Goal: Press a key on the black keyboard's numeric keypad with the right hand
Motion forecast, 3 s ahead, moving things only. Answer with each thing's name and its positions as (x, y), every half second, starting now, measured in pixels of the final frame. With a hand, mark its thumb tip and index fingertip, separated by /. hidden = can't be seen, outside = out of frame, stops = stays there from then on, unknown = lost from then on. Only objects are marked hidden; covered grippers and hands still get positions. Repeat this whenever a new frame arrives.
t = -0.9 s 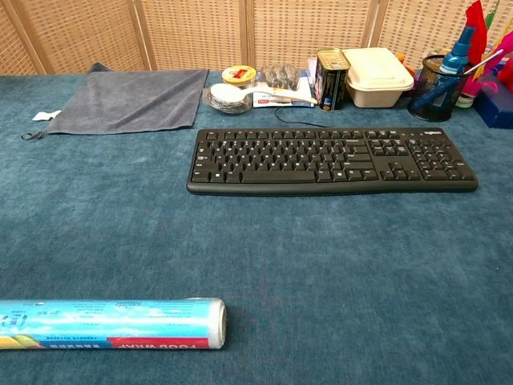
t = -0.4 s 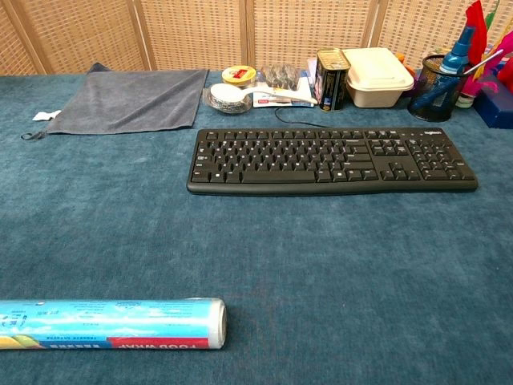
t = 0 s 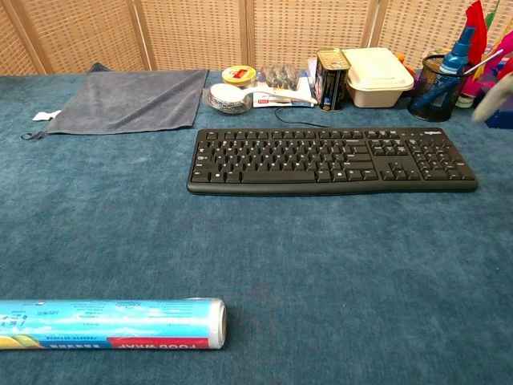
right robot hand: (511, 114)/(476, 120) (471, 135)/(406, 141) (448, 151)/(395, 158) (454, 161)/(403, 168) (462, 165)/(410, 173) (478, 137)/(420, 143) outside

